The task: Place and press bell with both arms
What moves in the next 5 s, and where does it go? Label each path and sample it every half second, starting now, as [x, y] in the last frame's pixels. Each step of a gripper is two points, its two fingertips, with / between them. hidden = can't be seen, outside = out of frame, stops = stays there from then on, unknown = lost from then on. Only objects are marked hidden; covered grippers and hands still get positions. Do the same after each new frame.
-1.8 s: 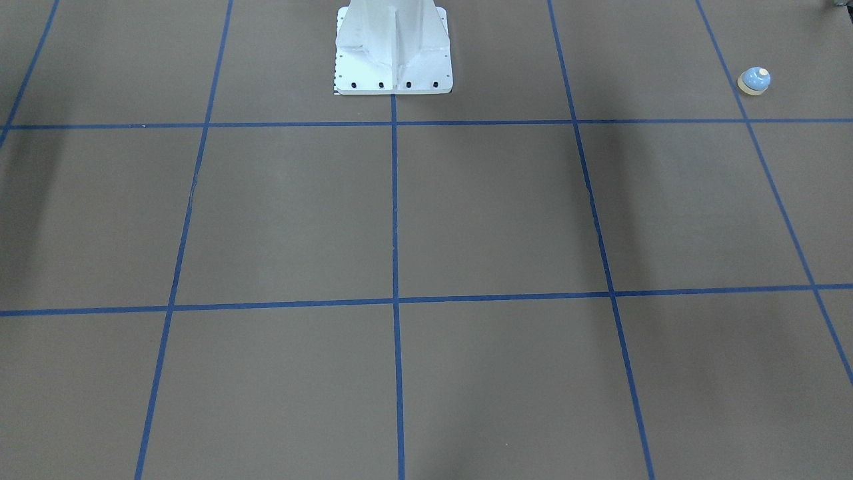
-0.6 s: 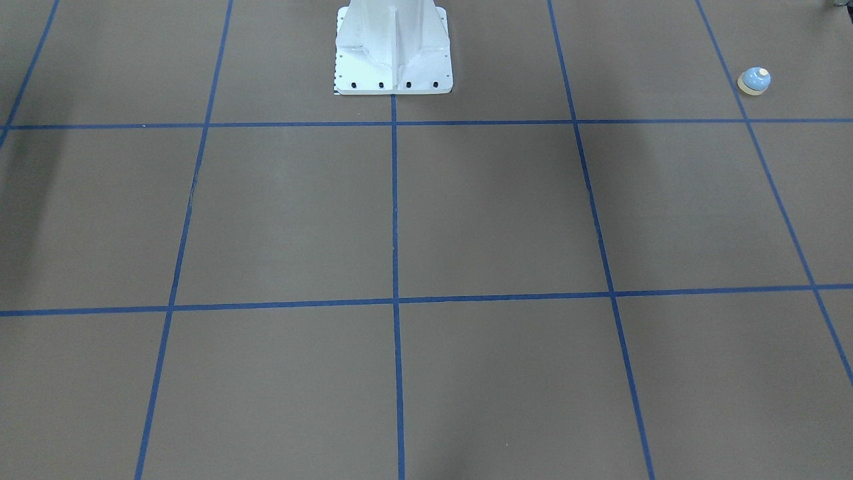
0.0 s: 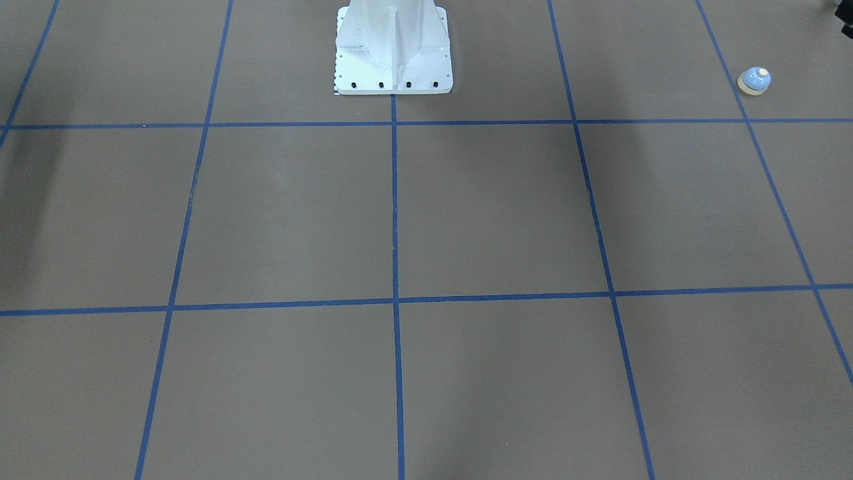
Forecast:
robot's left gripper: outside/[851, 35] [803, 19]/[768, 64] [760, 7]/[750, 55] [768, 21]/[782, 61] [758, 59]/[779, 91] [746, 61]/[766, 91] [741, 54]/[760, 84] [739, 54]/[758, 83] [747, 51]/[766, 81] stops

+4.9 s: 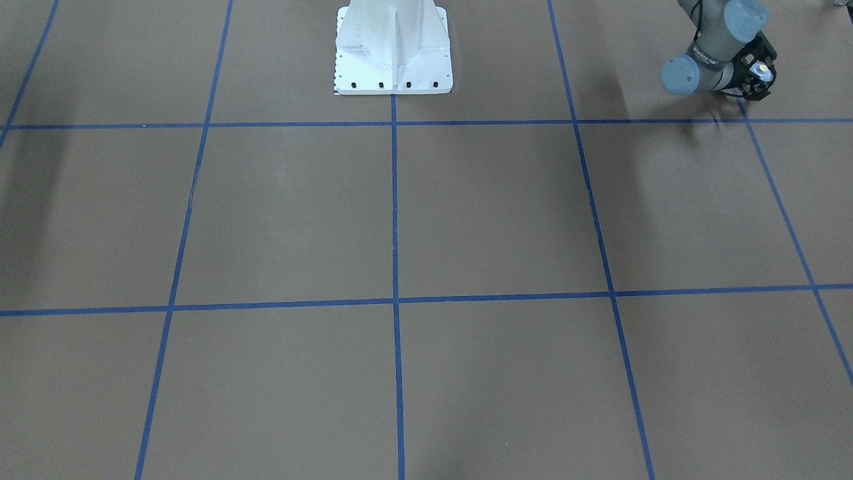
small blue bell: [754, 81] [754, 81] [754, 81] hidden hidden hidden hidden hidden [583, 300] [500, 292] [456, 285]
robot's left gripper: [748, 54]/[768, 83] [752, 58]/[771, 87] [754, 61]/[770, 86] [770, 50]/[782, 72] [826, 16]/[835, 41] outside outside [750, 262]/[724, 290] [596, 319]/[561, 328] [503, 294]/[467, 292] [428, 287]/[392, 282]

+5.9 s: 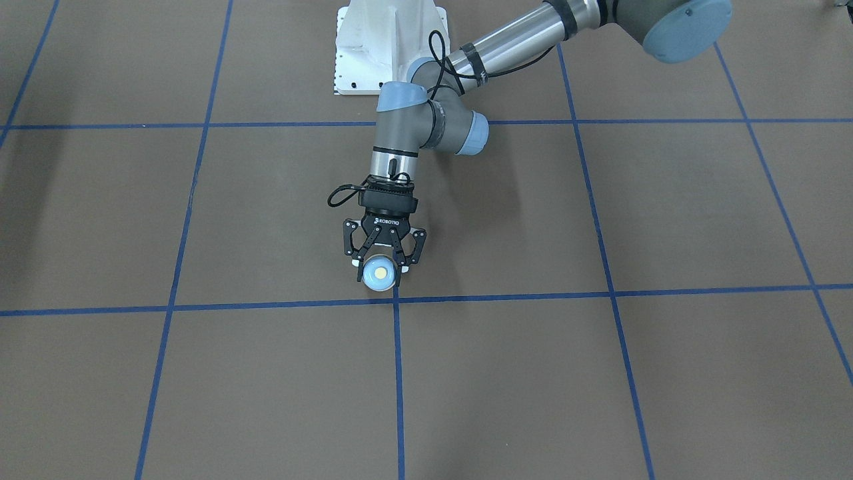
robot's left gripper: [395, 286]/[362, 282] [393, 287]/[359, 283] [390, 277]/[342, 270] [399, 305]/[346, 293] [524, 365]/[466, 350] [680, 366]/[622, 349] [757, 329]/[701, 311] [793, 292]/[737, 275] [827, 274]/[771, 257] stops
robot's right gripper: outside outside outside outside outside [83, 245]/[19, 255] [248, 238]/[203, 240] [301, 228]/[301, 228] [368, 244]/[368, 244] [379, 254]/[379, 254] [378, 262]/[378, 262]

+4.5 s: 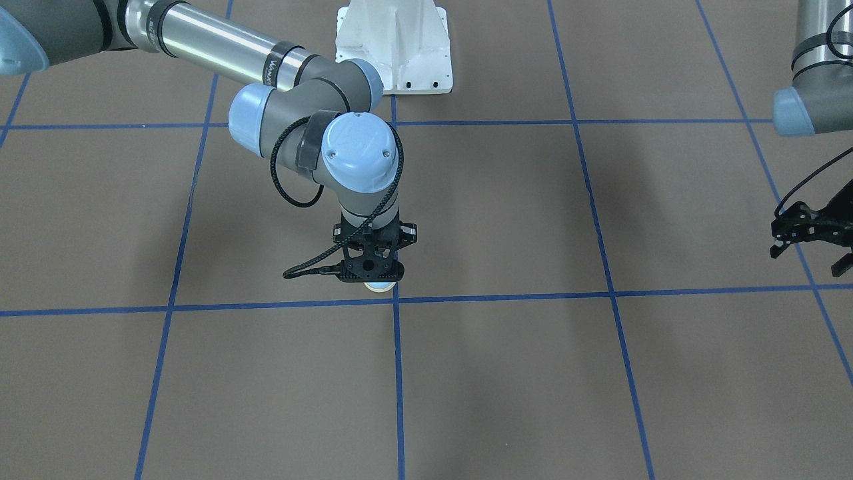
robot's left gripper: [831, 272]/[774, 255] [831, 272]/[775, 255] [831, 272]/[774, 255] [831, 272]/[775, 255] [832, 272]/[776, 255] [846, 268]/[789, 251] outside outside outside outside outside
robot's right gripper: [379, 253]/[379, 253] [378, 262]/[378, 262] [375, 263]/[375, 263] [375, 264]/[375, 264] [378, 265]/[378, 265] [312, 242]/[281, 243] [127, 226]/[65, 233] outside outside outside outside

